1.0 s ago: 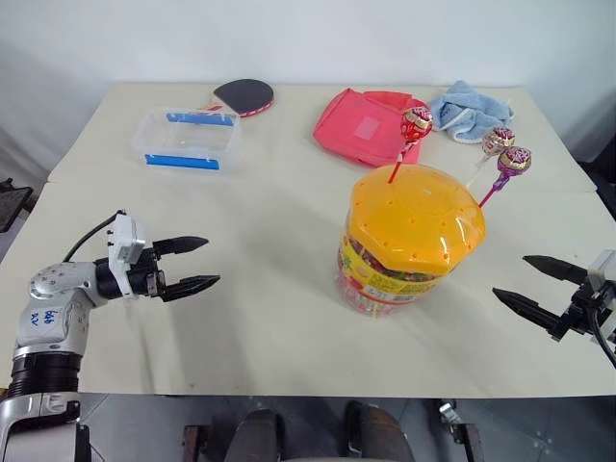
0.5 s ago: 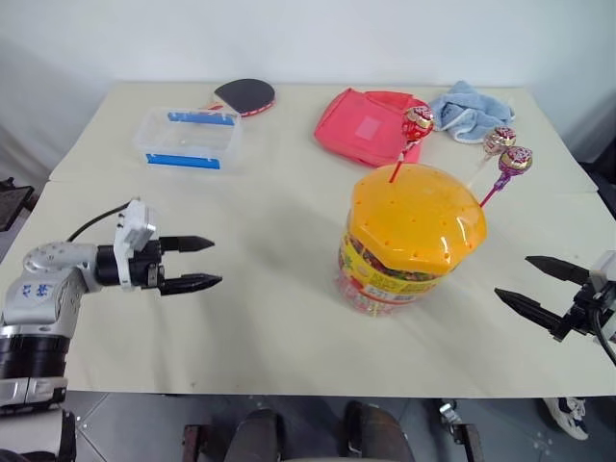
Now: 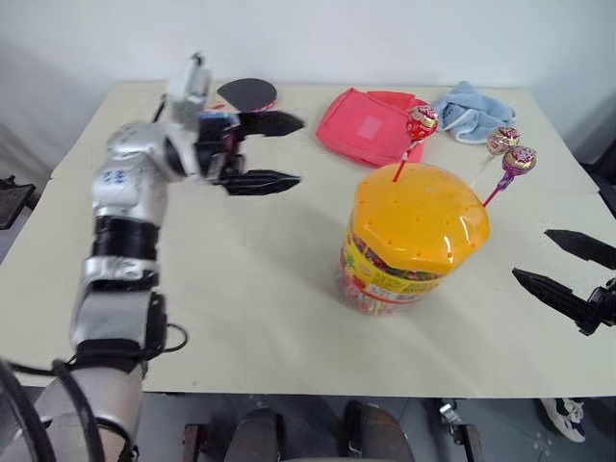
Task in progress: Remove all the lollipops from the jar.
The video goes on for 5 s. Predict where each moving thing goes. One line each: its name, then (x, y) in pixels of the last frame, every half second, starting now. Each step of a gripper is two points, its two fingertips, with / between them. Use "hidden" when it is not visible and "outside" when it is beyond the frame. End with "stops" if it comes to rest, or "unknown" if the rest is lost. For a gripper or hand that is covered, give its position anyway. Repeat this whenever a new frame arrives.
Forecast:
red lollipop: (415, 141) (415, 141) (426, 128) (440, 113) (352, 94) (204, 226) (163, 246) (159, 249) (155, 251) stops
purple lollipop: (512, 173) (512, 173) (512, 173) (512, 173) (512, 173) (512, 173) (512, 173) (512, 173) (512, 173) (512, 172) (527, 163)
left gripper: (305, 124)/(301, 179) (386, 131)/(374, 186) (424, 127)/(418, 163) (446, 119)/(449, 129) (359, 99)/(359, 107) (209, 228)/(205, 239) (180, 241)/(177, 251) (224, 212)/(218, 239) (267, 183)/(258, 227) (294, 164)/(282, 220) (293, 163)/(282, 219)
right gripper: (544, 232)/(512, 270) (557, 222)/(517, 271) (571, 212)/(523, 261) (580, 206)/(526, 255) (558, 205)/(518, 269) (509, 212)/(483, 273) (507, 202)/(480, 258) (510, 191)/(476, 238) (513, 180)/(472, 219) (509, 174)/(471, 199) (505, 172)/(498, 178)

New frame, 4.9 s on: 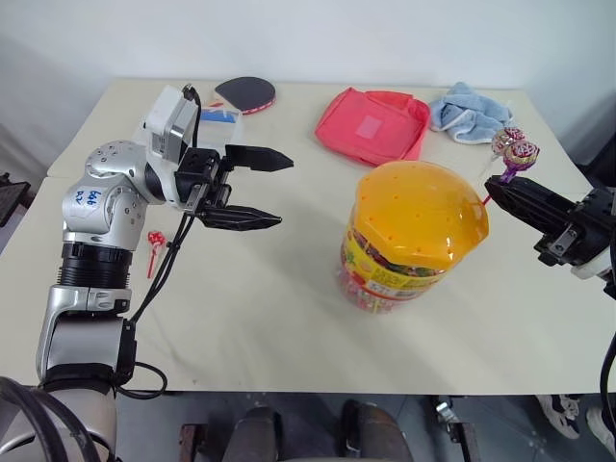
purple lollipop: (513, 168) (582, 142) (553, 197) (525, 252) (505, 282) stops
gold lollipop with white stick: (495, 152) (495, 152) (495, 152) (495, 152) (495, 152) (495, 152) (496, 137) (573, 123) (590, 240) (572, 275) (567, 276)
left gripper: (294, 164)/(282, 219) (293, 163)/(281, 218) (272, 168)/(263, 223) (252, 174)/(245, 227) (241, 178)/(235, 231) (244, 174)/(237, 226) (241, 177)/(234, 232) (245, 175)/(238, 232) (243, 180)/(246, 224) (238, 187)/(244, 230) (232, 185)/(236, 228)
right gripper: (492, 177)/(485, 183) (557, 151)/(551, 159) (537, 203)/(531, 209) (517, 255)/(512, 260) (535, 242)/(502, 256) (498, 159)/(460, 189) (467, 135)/(455, 147) (542, 123)/(537, 129) (574, 234)/(569, 239) (553, 267)/(547, 271) (563, 243)/(526, 262)

